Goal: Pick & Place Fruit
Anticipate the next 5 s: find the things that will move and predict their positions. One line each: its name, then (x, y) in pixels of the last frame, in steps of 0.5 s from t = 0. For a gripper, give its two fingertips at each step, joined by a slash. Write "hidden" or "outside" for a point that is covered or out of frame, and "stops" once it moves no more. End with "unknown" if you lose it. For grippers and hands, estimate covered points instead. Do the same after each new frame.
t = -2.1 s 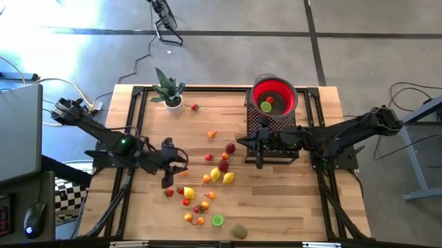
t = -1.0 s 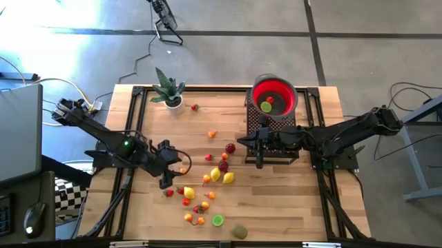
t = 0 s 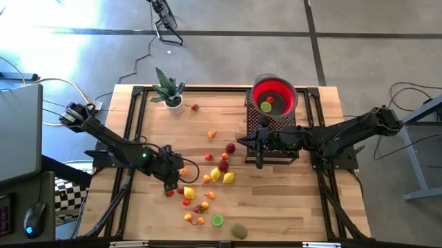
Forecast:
robot's left gripper: (178, 162)/(180, 175) (179, 163)/(181, 176) (180, 164)/(182, 176) (183, 162)/(185, 174) (182, 164)/(184, 176) (183, 165)/(184, 177) (183, 165)/(184, 177) (183, 166)/(184, 178) (183, 168)/(184, 177) stops

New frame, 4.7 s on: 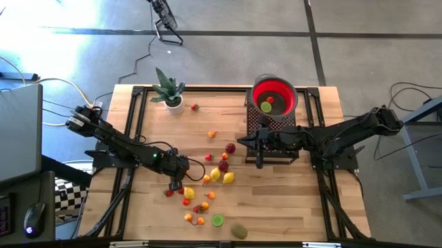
yellow-orange cherry: (183, 172) (186, 166) (189, 161) (192, 156) (203, 139) (207, 129) (209, 128) (212, 129) (215, 129) (219, 129) (221, 131)
robot's left gripper: (183, 169)/(184, 175) (184, 170)/(185, 176) (187, 164)/(188, 170) (193, 153)/(194, 158) (206, 137)/(206, 143) (209, 126)/(209, 132) (210, 126)/(209, 132) (211, 126)/(211, 131) (220, 128)/(220, 133) (222, 129)/(222, 134) (224, 130)/(224, 135)
robot's right gripper: (237, 140)/(237, 140) (237, 140)/(237, 140) (237, 144)/(237, 144) (237, 144)/(237, 144) (236, 143)/(236, 143) (237, 134)/(237, 134) (233, 131)/(234, 128) (221, 135)/(223, 125) (219, 138)/(221, 127) stops

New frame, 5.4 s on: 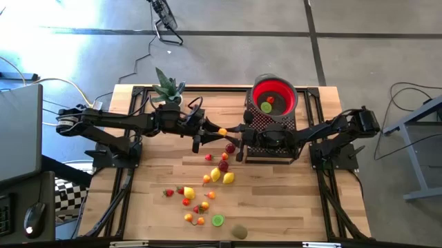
yellow-orange cherry: (222, 132) (222, 132) (223, 133) (224, 134) (234, 127) (247, 117) (256, 106) (259, 96) (262, 91) (268, 92) (272, 93)
robot's left gripper: (224, 130)/(224, 136) (224, 130)/(224, 135) (224, 128)/(224, 136) (223, 126)/(222, 136) (210, 124)/(209, 136) (210, 127)/(208, 138) (210, 127)/(208, 139) (210, 127)/(208, 139) (210, 127)/(208, 139) (210, 124)/(209, 136) (210, 122)/(209, 134)
robot's right gripper: (220, 135)/(220, 131) (220, 134)/(220, 133) (220, 134)/(220, 134) (220, 135)/(220, 135) (228, 128)/(228, 128) (243, 120)/(243, 120) (254, 107)/(254, 107) (258, 101)/(258, 101) (265, 95)/(265, 95) (274, 99)/(274, 99) (274, 99)/(276, 98)

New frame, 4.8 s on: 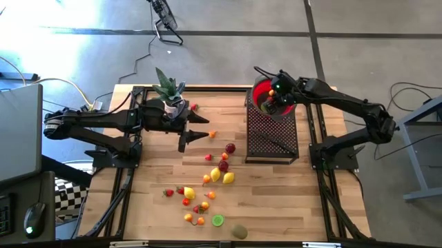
yellow-orange cherry: (272, 93) hidden hidden hidden hidden (271, 103) stops
robot's left gripper: (210, 122)/(209, 134) (210, 122)/(209, 134) (209, 119)/(210, 131) (208, 118)/(209, 130) (206, 128)/(207, 139) (203, 148)/(203, 160) (191, 162)/(192, 173) (176, 179)/(180, 188) (154, 192)/(161, 199) (158, 193)/(165, 200) (160, 193)/(167, 201)
robot's right gripper: (274, 99)/(275, 99) (275, 96)/(278, 93) (269, 96)/(269, 96) (257, 111)/(257, 111) (249, 128)/(249, 128) (246, 136)/(246, 136) (246, 139)/(246, 139) (244, 141)/(244, 141) (239, 145)/(239, 145) stops

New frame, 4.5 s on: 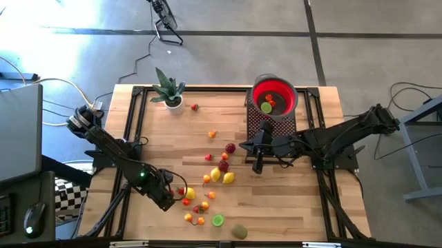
red strawberry: (168, 193) hidden hidden hidden hidden hidden hidden hidden hidden hidden (183, 163)
robot's left gripper: (158, 193)/(165, 200) (160, 193)/(167, 201) (160, 192)/(167, 201) (160, 191)/(167, 200) (160, 192)/(166, 200) (162, 194)/(166, 199) (163, 195)/(165, 198) (164, 196)/(164, 197) (164, 197)/(164, 197) (169, 188)/(169, 188) (179, 164)/(179, 164)

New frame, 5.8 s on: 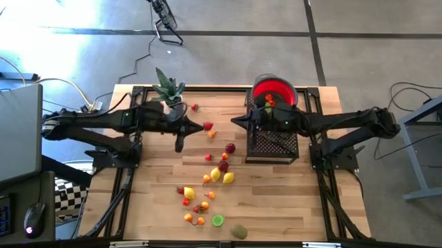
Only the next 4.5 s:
red strawberry: (207, 126) (214, 111) (216, 107) (216, 109) (220, 112) (222, 112) (222, 112) (222, 112) (229, 104) (239, 93)
robot's left gripper: (205, 128)/(205, 128) (213, 111)/(213, 111) (214, 110)/(214, 110) (214, 111)/(214, 111) (220, 116)/(220, 116) (220, 115)/(220, 115) (220, 115)/(220, 115) (220, 112)/(220, 116) (214, 106)/(214, 115) (208, 103)/(208, 112)
robot's right gripper: (231, 120)/(231, 120) (231, 113)/(231, 112) (227, 110)/(228, 104) (219, 118)/(222, 101) (218, 118)/(221, 102) (218, 117)/(220, 104) (219, 114)/(220, 107) (219, 114)/(220, 107) (219, 114)/(220, 107) (234, 94)/(238, 88)

